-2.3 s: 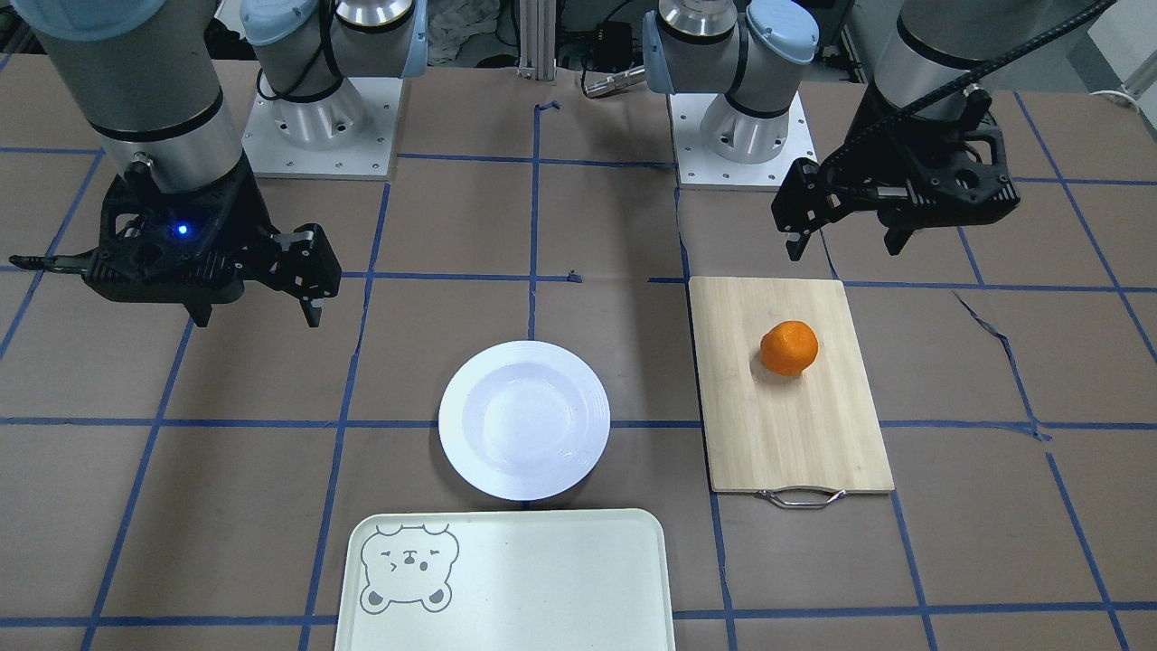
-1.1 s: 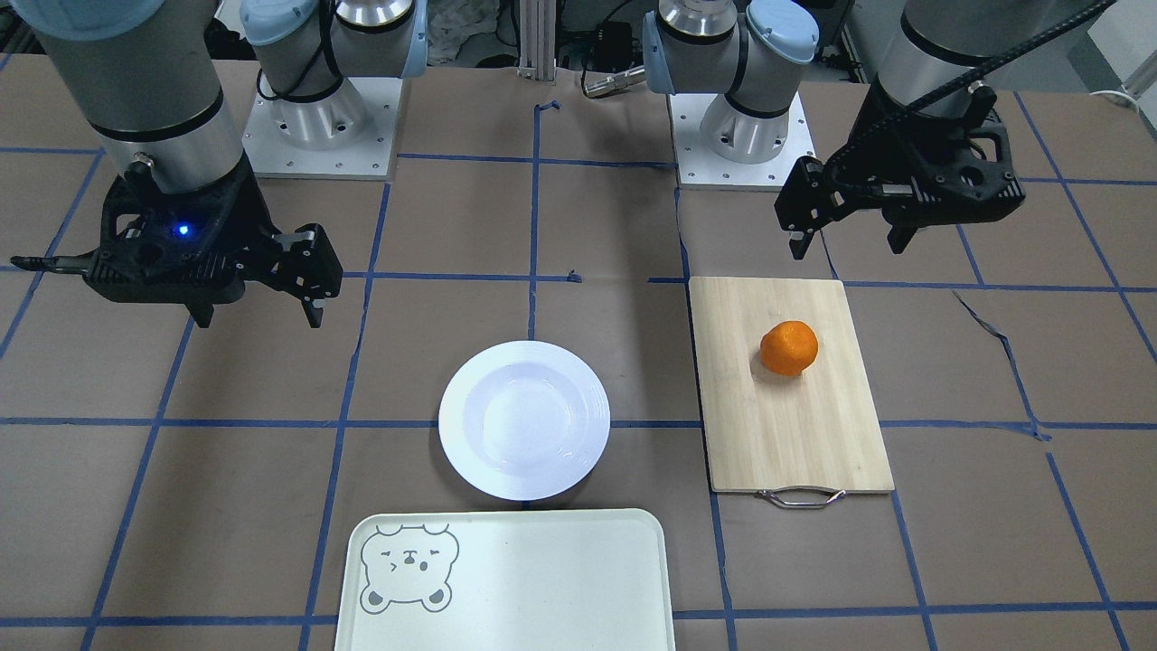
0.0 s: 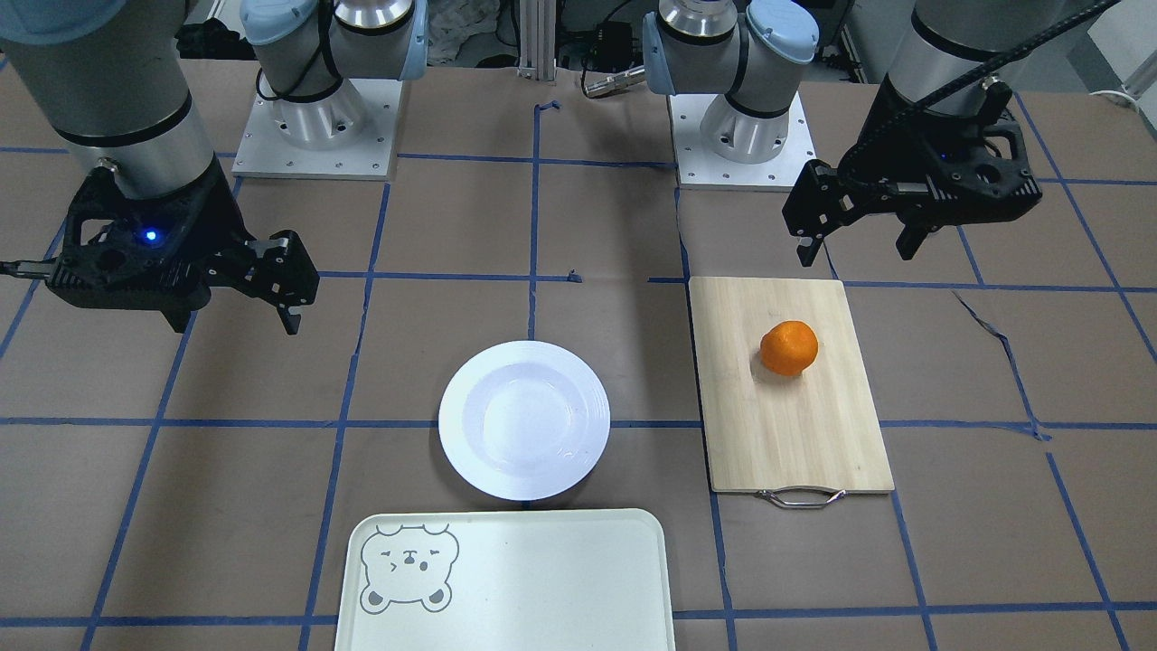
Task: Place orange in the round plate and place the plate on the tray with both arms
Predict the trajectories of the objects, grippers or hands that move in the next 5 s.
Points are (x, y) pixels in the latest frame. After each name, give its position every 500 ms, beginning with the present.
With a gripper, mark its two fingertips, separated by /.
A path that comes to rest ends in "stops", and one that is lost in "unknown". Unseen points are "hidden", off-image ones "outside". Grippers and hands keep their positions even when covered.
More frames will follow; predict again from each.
orange: (788, 347) (788, 347) (788, 347) (788, 347) (791, 350) (793, 354) (786, 369) (755, 415) (653, 417) (552, 410) (535, 407)
robot's left gripper: (896, 253)/(806, 260) (893, 264)/(806, 271) (895, 308)/(828, 322) (847, 331)/(790, 345) (821, 336)/(768, 350) (812, 345)/(764, 358) (825, 367)/(783, 379) (794, 412)/(750, 430) (649, 425)/(603, 445) (576, 401)/(531, 421) (562, 390)/(507, 413)

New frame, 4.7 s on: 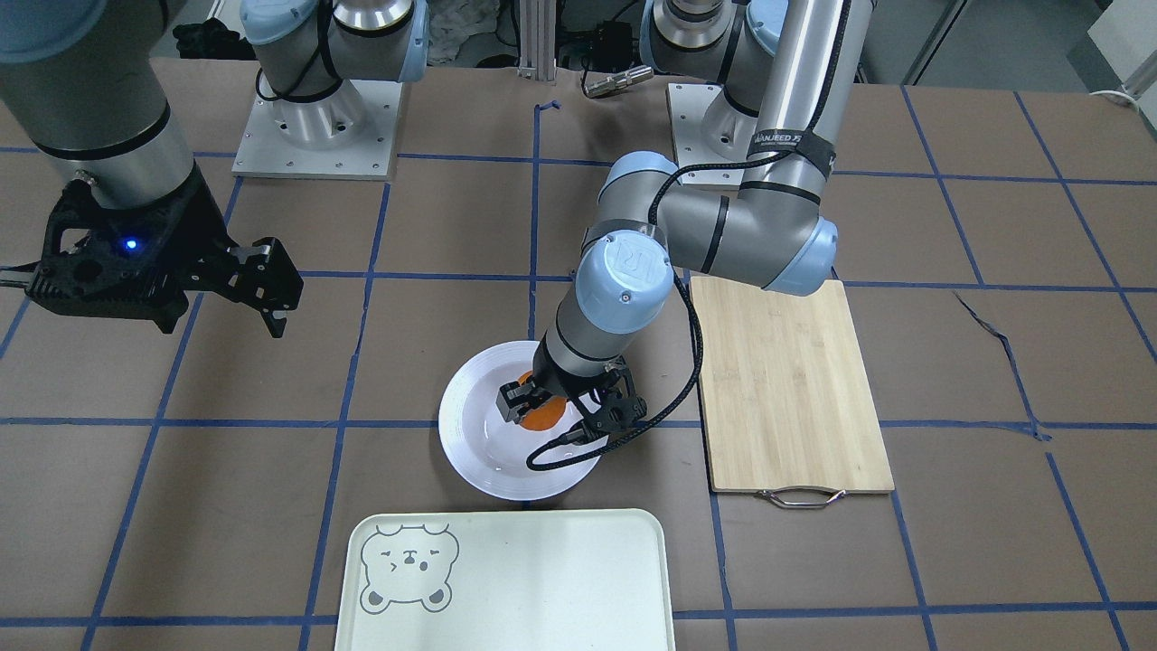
robot's left gripper: (564, 395)/(519, 414) (570, 393)/(508, 415) (672, 409)/(598, 424) (798, 360)/(725, 383) (849, 316)/(775, 339) (863, 269)/(783, 279) stops
robot's right gripper: (278, 329)/(179, 325) (304, 337)/(214, 335) (350, 353)/(271, 354) (421, 398)/(360, 395) (476, 414)/(419, 411) (484, 419)/(429, 414) (493, 420)/(440, 415) (496, 418)/(462, 415) (486, 419)/(472, 418) (483, 421)/(473, 419) (474, 423)/(469, 422)

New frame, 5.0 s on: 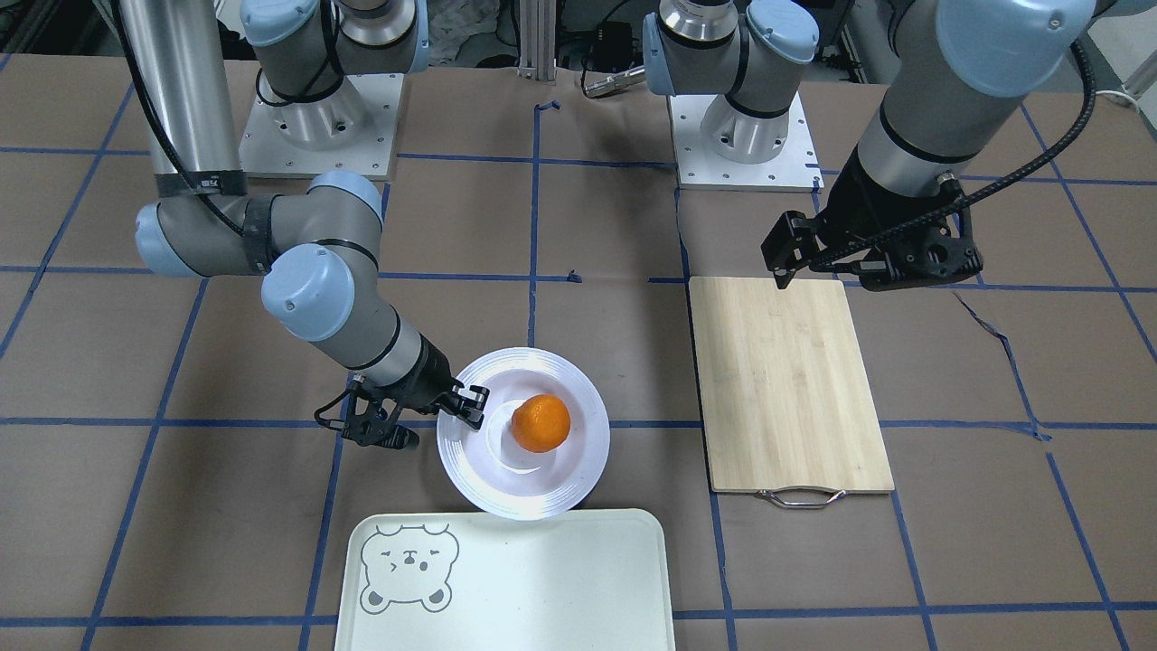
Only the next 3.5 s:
orange: (541, 423) (543, 454) (544, 561) (549, 620) (559, 631) (524, 626) stops
white round plate: (523, 432) (519, 461) (515, 557) (517, 614) (513, 622) (505, 628) stops
robot's right gripper: (474, 423)/(469, 422) (469, 440)/(465, 439) (462, 536)/(458, 536) (465, 603)/(461, 602) (427, 626)/(398, 616) (338, 591)/(252, 574) (332, 382)/(231, 375) (345, 316)/(254, 312)

